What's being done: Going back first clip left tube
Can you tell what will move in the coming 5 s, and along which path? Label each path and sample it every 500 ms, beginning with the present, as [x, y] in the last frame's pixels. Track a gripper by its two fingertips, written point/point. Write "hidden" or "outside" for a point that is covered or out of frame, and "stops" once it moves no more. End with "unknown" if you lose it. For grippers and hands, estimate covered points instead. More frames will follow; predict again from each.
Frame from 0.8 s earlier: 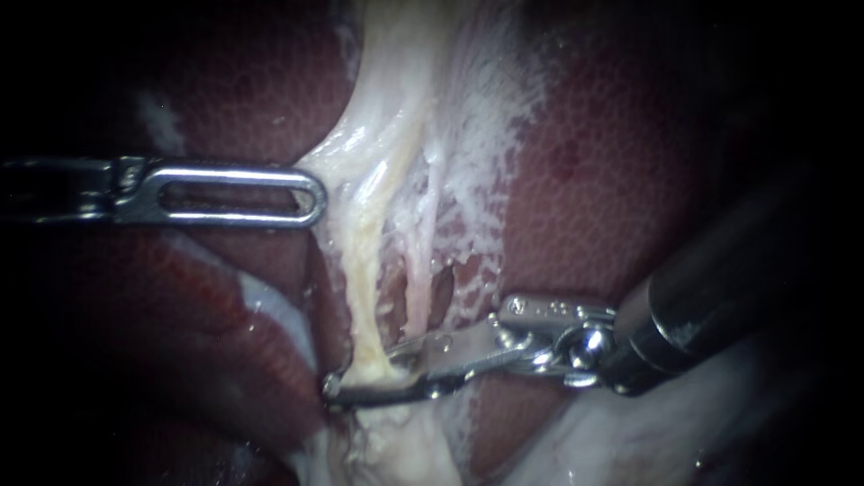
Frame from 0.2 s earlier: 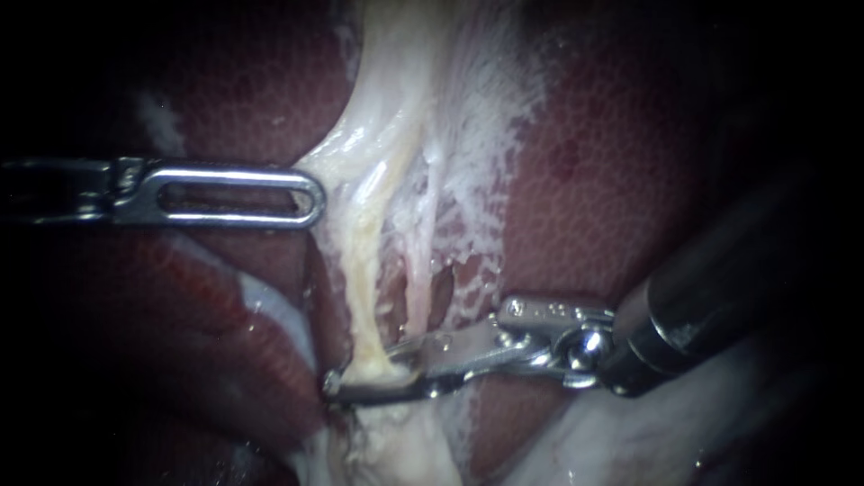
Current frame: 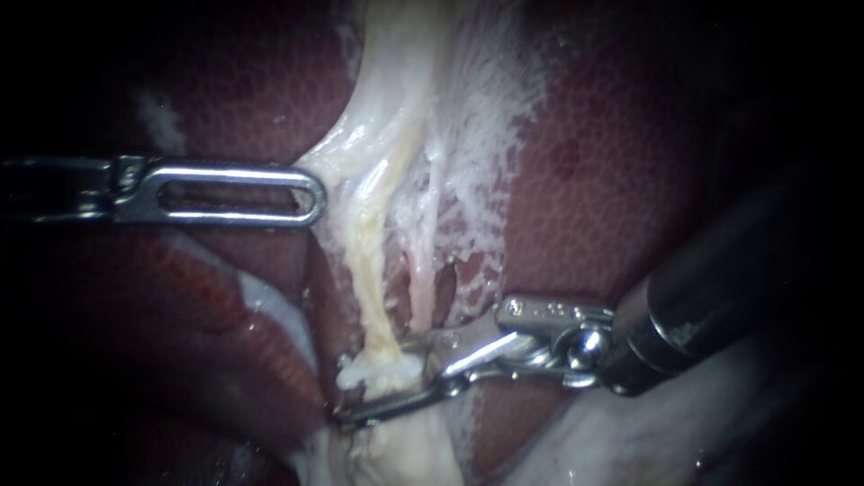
right gripper: [343, 358]/[339, 421] [339, 355]/[335, 423] [337, 356]/[333, 425] [333, 357]/[332, 429] [324, 362]/[332, 440] [339, 347]/[346, 422] [364, 326]/[373, 400] [391, 304]/[408, 379] [469, 254]/[485, 340] [535, 214]/[551, 309] [551, 215]/[564, 315]

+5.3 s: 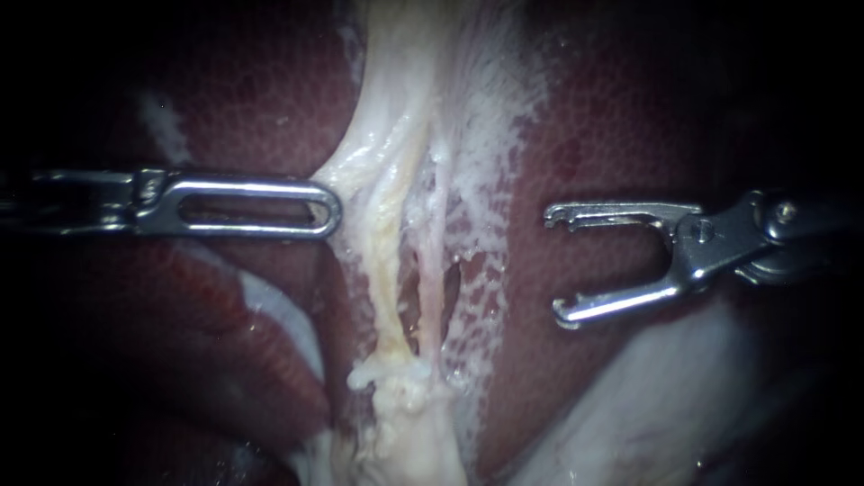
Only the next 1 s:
left gripper: [340, 212]/[335, 216] [367, 225]/[360, 228] [383, 231]/[375, 234]

